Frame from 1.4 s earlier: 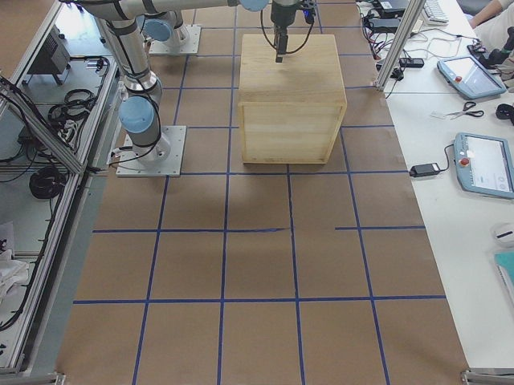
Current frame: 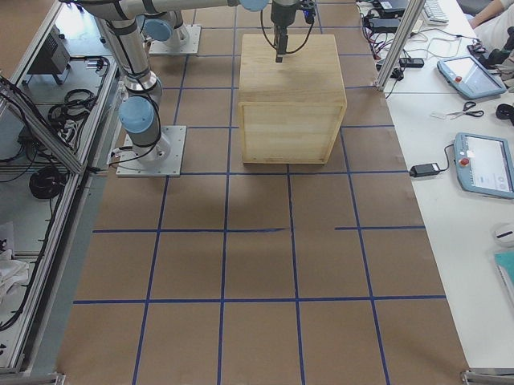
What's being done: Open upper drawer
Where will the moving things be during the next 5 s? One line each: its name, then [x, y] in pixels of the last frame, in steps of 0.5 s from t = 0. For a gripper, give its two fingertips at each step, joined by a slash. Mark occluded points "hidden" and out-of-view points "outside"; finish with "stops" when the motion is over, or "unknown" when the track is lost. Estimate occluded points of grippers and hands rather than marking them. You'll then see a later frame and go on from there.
light wooden drawer: hidden hidden hidden hidden hidden hidden hidden [288, 62] [288, 55] [288, 47] [288, 39]
right gripper: [285, 16]/[285, 11] [285, 19]/[285, 14] [285, 22]/[285, 17] [286, 33]/[286, 29] [286, 38]/[286, 33] [286, 41]/[286, 37] [286, 36]/[286, 31] [286, 30]/[286, 26] [286, 24]/[286, 20] [285, 17]/[285, 13] [285, 11]/[285, 7]

